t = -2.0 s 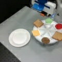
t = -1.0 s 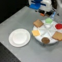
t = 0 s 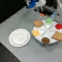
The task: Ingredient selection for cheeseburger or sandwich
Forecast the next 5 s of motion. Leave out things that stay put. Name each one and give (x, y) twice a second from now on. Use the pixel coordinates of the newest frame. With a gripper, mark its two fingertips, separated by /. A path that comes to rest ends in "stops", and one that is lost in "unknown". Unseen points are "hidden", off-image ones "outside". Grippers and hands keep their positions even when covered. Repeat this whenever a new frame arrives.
gripper: (37, 12)/(42, 11) (36, 12)/(41, 10) (36, 14)/(40, 11) (35, 15)/(39, 12) (33, 17)/(35, 13) (33, 19)/(35, 16) (34, 20)/(37, 15) (36, 21)/(38, 17) (36, 22)/(38, 17) (36, 23)/(38, 18) (36, 23)/(38, 19)

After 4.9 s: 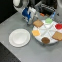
toy bread slice: (38, 23) (38, 23) (38, 23) (38, 23) (37, 22) (34, 20) (30, 18) (26, 18) (24, 21) (22, 23) (21, 26)
gripper: (36, 23)/(38, 18) (37, 24)/(39, 19) (37, 23)/(38, 20) (37, 22)/(38, 21) (36, 21)/(37, 20) (33, 18)/(34, 18) (29, 17)/(29, 16) (26, 16)/(26, 15) (23, 17)/(24, 17) (22, 20)/(22, 20) (21, 24)/(22, 24)

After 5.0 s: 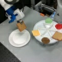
toy bread slice: (21, 26) (21, 29) (19, 32) (19, 33) (19, 34) (19, 34) (19, 34) (20, 37) stops
gripper: (21, 24)/(22, 24) (21, 27)/(21, 27) (19, 30)/(20, 30) (18, 31)/(19, 31) (18, 32)/(19, 32) (18, 32)/(19, 32) (18, 32)/(19, 32) (18, 33)/(19, 32) (17, 33)/(21, 32) (15, 30)/(20, 30) (16, 27)/(21, 27)

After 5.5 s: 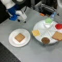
gripper: (20, 22)/(25, 23) (26, 20)/(33, 22) (30, 21)/(37, 24) (34, 23)/(41, 26) (37, 23)/(45, 27) (40, 22)/(48, 26) (41, 22)/(49, 26) (43, 23)/(50, 27) (44, 24)/(51, 28) (44, 26)/(51, 29) (44, 26)/(51, 30)

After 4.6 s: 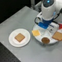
gripper: (44, 26)/(51, 30) (44, 26)/(52, 30) (44, 26)/(51, 30) (44, 26)/(51, 30) (44, 27)/(51, 31) (44, 27)/(51, 31) (44, 27)/(51, 31) (44, 27)/(51, 31) (44, 28)/(50, 31) (43, 28)/(51, 31) (43, 29)/(51, 32)

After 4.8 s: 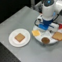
toy bread slice: (58, 36) (58, 36) (59, 35) (59, 34) (60, 32) (60, 31) (60, 30) (60, 29) (59, 28) (59, 27) (59, 26)
yellow cheese slice: (36, 33) (36, 34) (36, 34) (37, 35) (38, 36) (39, 37) (41, 38) (42, 39) (44, 39) (45, 40) (46, 40)
brown burger patty: (46, 40) (47, 41) (47, 41) (49, 41) (51, 40) (53, 40) (54, 39) (56, 39) (58, 38) (58, 37) (59, 37)
green lettuce leaf: hidden hidden hidden hidden hidden hidden hidden hidden (39, 23) (39, 23) (38, 24)
red tomato slice: (59, 26) (59, 26) (59, 26) (58, 25) hidden hidden hidden hidden hidden hidden hidden
gripper: (43, 28)/(51, 32) (43, 29)/(51, 31) (43, 29)/(51, 31) (43, 29)/(51, 31) (43, 30)/(51, 30) (43, 30)/(51, 30) (43, 31)/(51, 30) (43, 31)/(51, 30) (43, 32)/(51, 30) (43, 32)/(51, 30) (43, 32)/(51, 29)

